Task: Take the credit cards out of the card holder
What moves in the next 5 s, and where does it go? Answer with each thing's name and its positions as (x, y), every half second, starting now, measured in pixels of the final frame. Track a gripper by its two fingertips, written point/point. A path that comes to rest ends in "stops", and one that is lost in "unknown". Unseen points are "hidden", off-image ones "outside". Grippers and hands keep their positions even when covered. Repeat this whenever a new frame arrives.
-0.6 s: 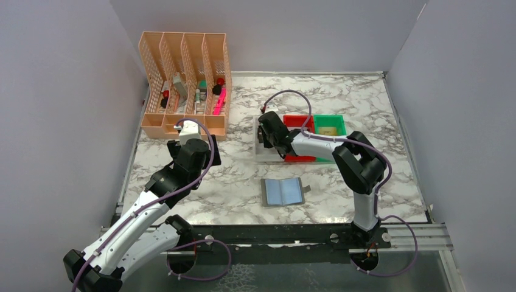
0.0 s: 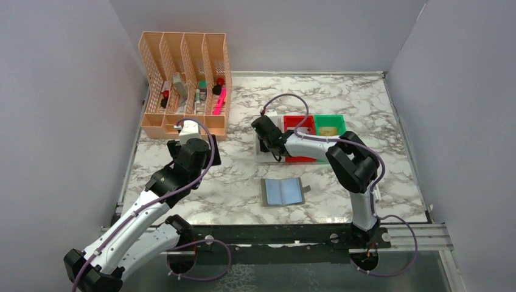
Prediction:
robot's left gripper: (188, 153)/(214, 149) (188, 153)/(214, 149) (188, 153)/(214, 149) (189, 153)/(214, 150) (190, 154)/(215, 151) (190, 154)/(215, 151) (189, 154)/(215, 151) (190, 154)/(215, 151) (190, 154)/(215, 151) (194, 154)/(219, 152) (250, 169)/(265, 172)
robot's right gripper: (264, 144)/(266, 144) (263, 138)/(267, 137) (261, 134)/(267, 133) (273, 158)/(282, 156) (270, 187)/(282, 183) (266, 190)/(278, 187) (275, 190)/(280, 189) (265, 191)/(281, 187) (270, 189)/(280, 187) (276, 186)/(282, 185) (288, 189)/(293, 189)

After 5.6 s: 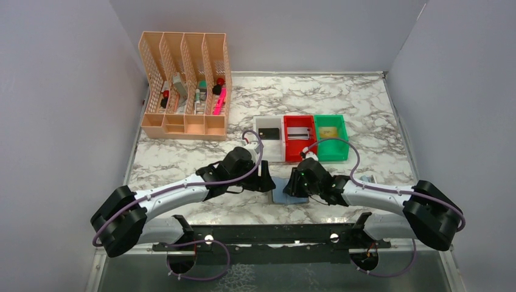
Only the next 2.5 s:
blue-grey card holder: (290, 190) (290, 190) (290, 190) (295, 192) (289, 190) (277, 186)
robot's left gripper: (264, 184)/(275, 186) (268, 188)/(278, 190) (272, 195)/(279, 196) (285, 191)/(285, 191) (274, 190)/(274, 190) (244, 177)/(266, 178)
robot's right gripper: (285, 190)/(289, 190) (284, 190)/(288, 190) (283, 190)/(288, 190) (285, 189)/(290, 190) (300, 184)/(309, 185) (302, 169)/(321, 171)

